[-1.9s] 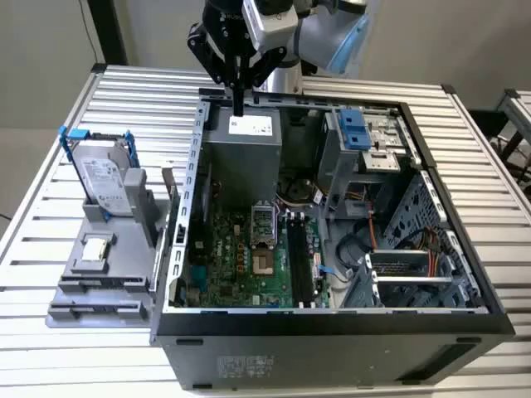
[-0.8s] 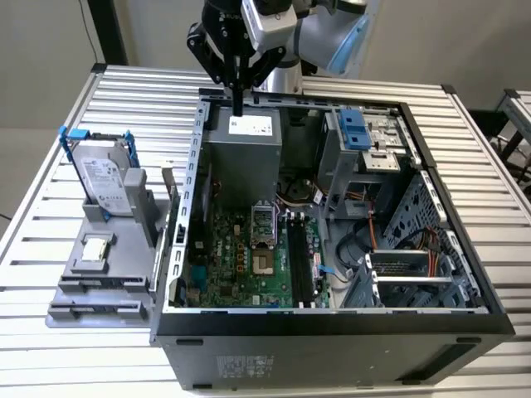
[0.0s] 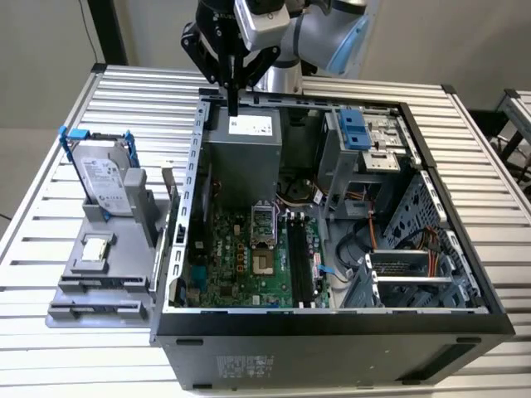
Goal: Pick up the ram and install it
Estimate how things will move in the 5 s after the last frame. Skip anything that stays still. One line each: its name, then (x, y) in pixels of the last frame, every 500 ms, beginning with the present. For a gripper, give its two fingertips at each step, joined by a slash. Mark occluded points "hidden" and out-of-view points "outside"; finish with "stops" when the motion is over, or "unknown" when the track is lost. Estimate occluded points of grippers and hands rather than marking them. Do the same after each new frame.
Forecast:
gripper: (164, 122)/(164, 122) (159, 123)/(159, 123) (155, 124)/(155, 124) (149, 125)/(149, 125) (145, 126)/(145, 126) (138, 128)/(138, 128) (131, 130)/(131, 130) (125, 131)/(125, 131) (119, 133)/(119, 133) (113, 134)/(113, 134) (107, 135)/(107, 135)

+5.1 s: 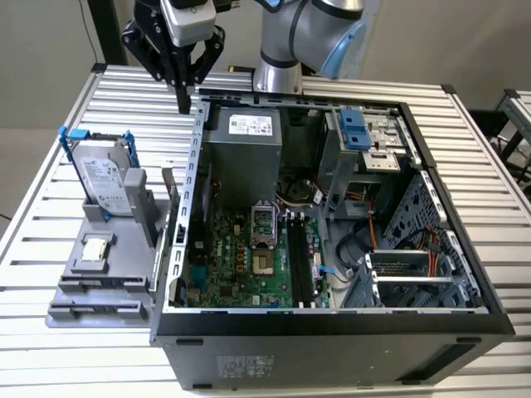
gripper: (106, 135)/(106, 135) (100, 137)/(100, 137) (93, 138)/(93, 138) (86, 140)/(86, 140) (78, 142)/(78, 142) (70, 144)/(70, 144) (63, 146)/(63, 146) (55, 148)/(55, 148) (45, 150)/(45, 150) (35, 152)/(35, 152) (24, 155)/(24, 155)

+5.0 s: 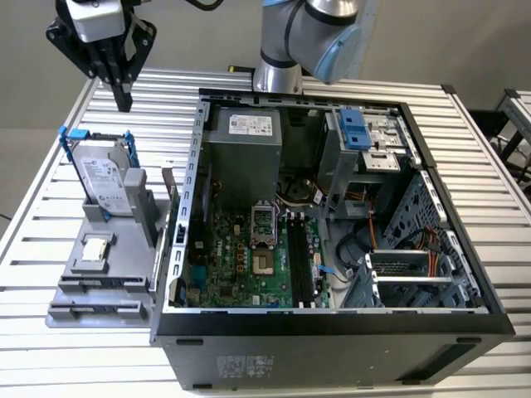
gripper: (24, 155)/(24, 155) (13, 157)/(13, 157) (1, 160)/(1, 160) outside outside outside outside outside outside outside outside

